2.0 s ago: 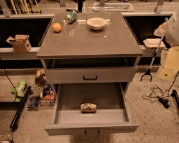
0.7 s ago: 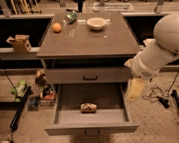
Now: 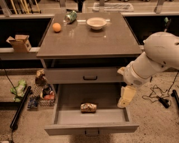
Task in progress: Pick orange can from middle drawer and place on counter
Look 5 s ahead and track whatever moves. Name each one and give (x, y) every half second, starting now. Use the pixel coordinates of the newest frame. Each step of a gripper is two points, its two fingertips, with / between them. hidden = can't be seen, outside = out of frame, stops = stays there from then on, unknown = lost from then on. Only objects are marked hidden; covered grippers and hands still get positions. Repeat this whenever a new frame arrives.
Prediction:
robot gripper with yellow fingers: (119, 106)/(118, 71) (115, 111)/(113, 80) (111, 114)/(110, 87) (108, 116)/(107, 91) (106, 115)/(105, 90) (101, 115)/(100, 92) (96, 116)/(96, 94) (92, 116)/(93, 96) (89, 116)/(90, 98) (88, 115)/(89, 100) (86, 114)/(87, 102)

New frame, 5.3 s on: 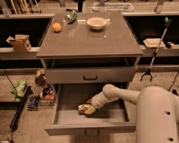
orange can: (86, 109) (89, 108) (96, 104) (97, 104) (98, 102) (94, 94) (90, 84) (92, 76) (94, 67) (95, 57) (97, 48)
robot gripper with yellow fingers: (86, 113)/(86, 103) (89, 112)/(89, 103) (96, 109)/(95, 99) (97, 108)/(96, 99) (97, 106)/(96, 97) (94, 99)/(92, 88) (91, 89)/(89, 78) (92, 81)/(91, 69) (94, 72)/(92, 60) (95, 62)/(94, 51) (97, 53)/(96, 42)

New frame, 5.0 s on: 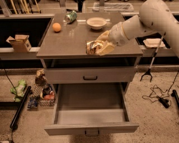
orange can: (97, 48) (100, 41) (103, 34) (106, 27) (108, 22) (112, 23) (114, 27) (114, 28) (115, 30) stops
robot gripper with yellow fingers: (97, 53)/(96, 42) (99, 46)/(99, 35) (102, 39)/(103, 28) (103, 32)/(106, 22) (105, 27)/(108, 17) (109, 27)/(112, 19) (110, 30)/(114, 23) (111, 31)/(114, 24) (112, 32)/(115, 26) (112, 33)/(115, 23) (110, 33)/(116, 18)

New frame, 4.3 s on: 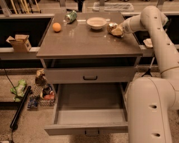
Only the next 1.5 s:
robot gripper with yellow fingers: (112, 33)/(115, 25) (110, 33)/(115, 20) (113, 27)/(118, 13) (117, 20)/(121, 8)

